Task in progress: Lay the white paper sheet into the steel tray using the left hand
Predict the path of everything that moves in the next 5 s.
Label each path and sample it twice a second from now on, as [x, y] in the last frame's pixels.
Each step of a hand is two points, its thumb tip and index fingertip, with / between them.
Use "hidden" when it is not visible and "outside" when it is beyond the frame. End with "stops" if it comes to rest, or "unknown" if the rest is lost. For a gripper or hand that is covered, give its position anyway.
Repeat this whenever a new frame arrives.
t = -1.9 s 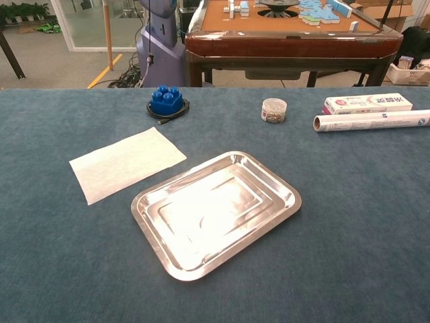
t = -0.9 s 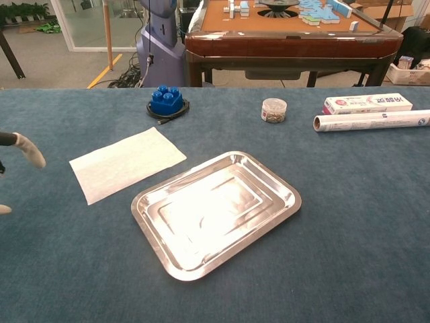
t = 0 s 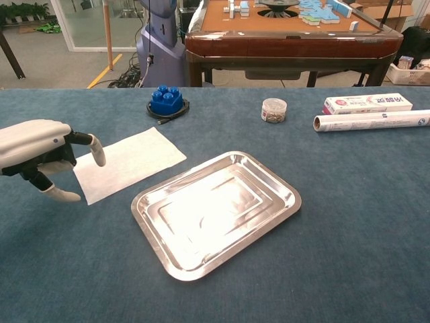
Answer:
white paper sheet: [125, 162] [125, 162] [125, 162] [125, 162] [125, 162] [125, 162] [125, 162] [126, 161] [128, 160] [129, 160] [139, 155]
left robot hand: [79, 198]/[102, 164] [78, 191]/[97, 168] [69, 189]/[89, 169] [68, 191]/[88, 170] [70, 192]/[90, 170] [74, 194]/[92, 172] [78, 193]/[94, 171] [82, 188]/[94, 174] [84, 183]/[92, 177] [87, 180]/[92, 176] [93, 165]/[99, 162]

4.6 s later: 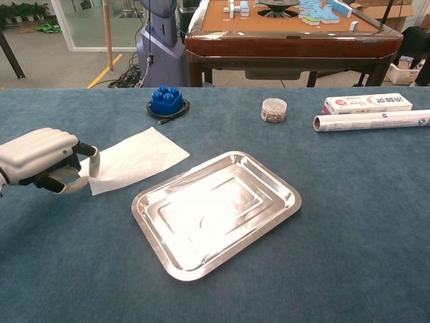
white paper sheet: [130, 160] [141, 153] [175, 167] [182, 186] [187, 197] [181, 199] [176, 203] [184, 209] [205, 206] [215, 204] [215, 204]
left robot hand: [88, 179]/[93, 176] [95, 161]/[101, 158] [107, 153]/[116, 149] [117, 167]/[126, 164] [122, 180]/[131, 177] [116, 187]/[124, 186] [112, 200]/[120, 199] [118, 216]/[131, 206] [118, 228]/[144, 196] [115, 225]/[147, 202] [125, 212]/[158, 203]

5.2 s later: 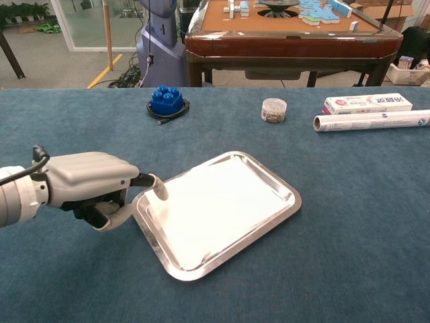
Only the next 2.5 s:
left robot hand: [132, 207]/[165, 199] [139, 215]/[169, 207] [143, 220]/[173, 211] [125, 192]/[157, 180] [33, 173]/[71, 152] outside

